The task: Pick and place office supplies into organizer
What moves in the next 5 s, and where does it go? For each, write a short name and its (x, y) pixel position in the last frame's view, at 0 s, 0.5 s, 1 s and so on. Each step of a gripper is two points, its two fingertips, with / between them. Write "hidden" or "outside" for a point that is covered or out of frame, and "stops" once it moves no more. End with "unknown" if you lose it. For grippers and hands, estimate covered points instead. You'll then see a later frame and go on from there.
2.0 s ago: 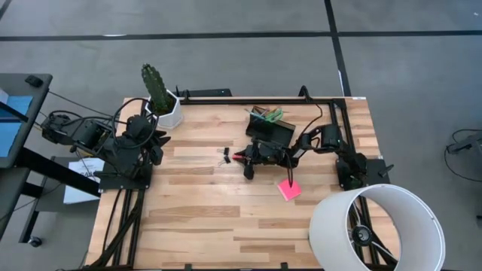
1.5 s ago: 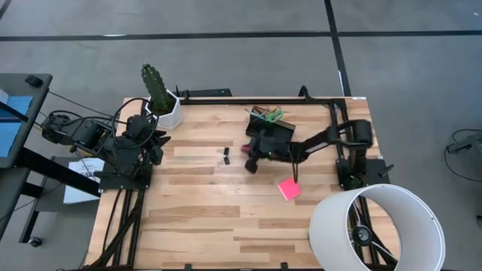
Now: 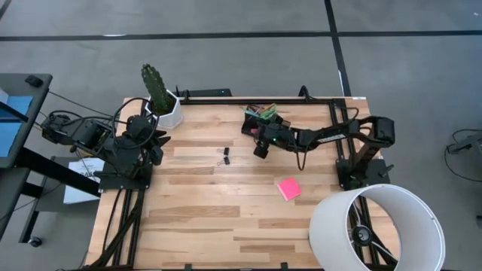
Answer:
robot's right gripper: (253, 135)/(258, 127) (237, 165)/(239, 156) (223, 168)/(223, 157) (224, 167)/(223, 156) (228, 171)/(227, 161) (226, 166)/(226, 161) (243, 127)/(245, 120) (251, 123)/(255, 114) (239, 134)/(242, 124) (226, 157)/(225, 146) (223, 153)/(224, 143)

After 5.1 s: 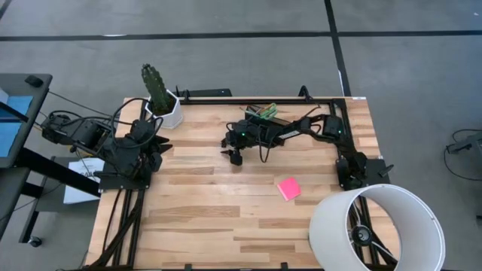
black binder clip: (224, 144) (225, 144) (226, 145) (224, 145) hidden hidden hidden hidden hidden (272, 152) (272, 152)
black organizer with pens and scissors: (266, 126) (268, 125) (269, 125) (271, 125) (271, 125) (271, 125) (282, 136) (290, 145) stops
robot's left gripper: (170, 141)/(173, 145) (170, 140)/(173, 145) (170, 140)/(173, 145) (170, 140)/(173, 145) (170, 140)/(173, 145) (173, 143)/(176, 148) (177, 146)/(180, 151) (180, 143)/(183, 149) (181, 144)/(183, 150) (183, 146)/(185, 152) (185, 149)/(187, 156)
robot's right gripper: (222, 151)/(223, 141) (222, 148)/(223, 138) (224, 148)/(225, 142) (218, 148)/(220, 142) (247, 130)/(250, 123) (253, 124)/(256, 114) (266, 136)/(268, 126) (277, 151)/(280, 141) (276, 178)/(281, 169) (294, 186)/(300, 177) (290, 184)/(296, 175)

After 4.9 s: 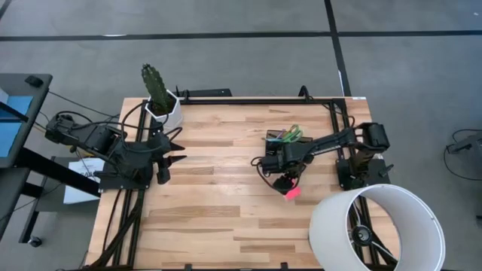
pink sticky note pad: (289, 189) (289, 190) (289, 185) (293, 175) (312, 154) (308, 152) (307, 152) (307, 152) (306, 153) (306, 153) hidden
robot's right gripper: (290, 183)/(297, 175) (290, 188)/(296, 180) (287, 186)/(288, 185) (291, 167)/(291, 167) (316, 148)/(317, 148) (309, 142)/(311, 141) (298, 150)/(306, 146) (309, 138)/(318, 136) (315, 142)/(323, 139) (322, 147)/(322, 147) (310, 148)/(310, 148)

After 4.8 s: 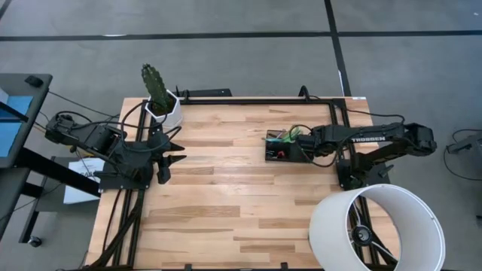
robot's left gripper: (185, 149)/(187, 156) (185, 150)/(187, 156) (182, 148)/(184, 154) (164, 144)/(165, 149) (180, 157)/(178, 163) (185, 150)/(185, 154) stops
robot's right gripper: (321, 150)/(321, 150) (308, 149)/(308, 149) (305, 141)/(305, 141) (302, 152)/(302, 152) (315, 157)/(315, 157) (308, 175)/(308, 175) stops

